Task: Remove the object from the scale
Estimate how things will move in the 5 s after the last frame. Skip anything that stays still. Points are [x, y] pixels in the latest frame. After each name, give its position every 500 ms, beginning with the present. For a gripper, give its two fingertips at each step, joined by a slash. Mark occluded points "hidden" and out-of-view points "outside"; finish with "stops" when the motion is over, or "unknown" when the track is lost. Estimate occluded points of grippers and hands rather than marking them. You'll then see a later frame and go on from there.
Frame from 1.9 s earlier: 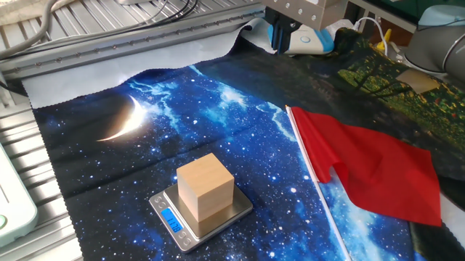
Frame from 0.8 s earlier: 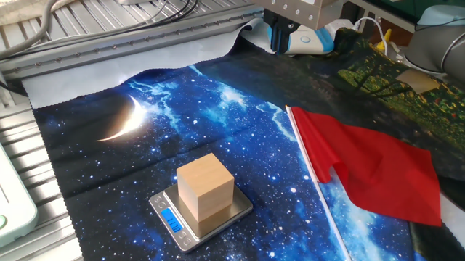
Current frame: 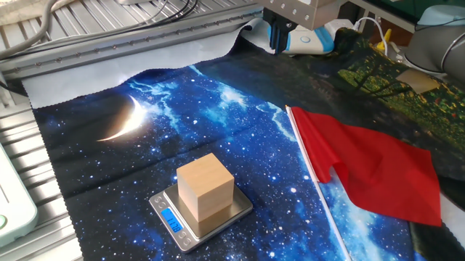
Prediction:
gripper: [274, 50]/[279, 52] [279, 52]/[284, 54] [274, 53]/[279, 55] [267, 55]/[272, 57] [262, 56]/[267, 58] [264, 55]/[270, 57] [265, 55]/[270, 57] [246, 71]/[251, 74] [212, 119]/[217, 122] [211, 145]/[215, 149] [219, 159]/[223, 163]

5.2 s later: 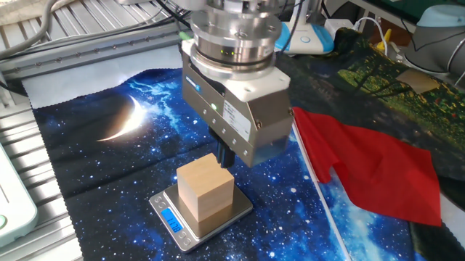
wooden cube: [206, 186] [206, 186] [206, 186] [206, 186] [205, 186] [205, 182] [207, 168] [200, 136] [203, 115] [230, 127] [261, 157]
gripper: [222, 162]/[227, 167] [206, 150]/[232, 174] [190, 149]/[223, 187] [185, 156]/[214, 198] [190, 164]/[214, 203] [195, 166]/[211, 199] [196, 152]/[212, 183] [189, 121]/[207, 148] [191, 101]/[211, 125] [217, 112]/[239, 137] [248, 141]/[272, 169]

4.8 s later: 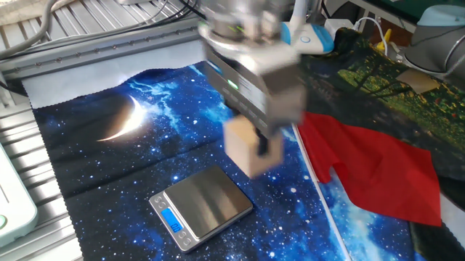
wooden cube: [253, 144] [273, 177] [294, 210] [293, 218] [287, 219] [280, 220] stops
gripper: [239, 128]/[263, 154] [261, 160]/[285, 191] [282, 192]/[307, 228] [281, 199]/[305, 236] [274, 201]/[297, 238] [267, 202]/[289, 240] [267, 203]/[291, 242] [264, 200]/[296, 245] [260, 200]/[309, 249] [266, 178]/[313, 224] [270, 165]/[315, 209]

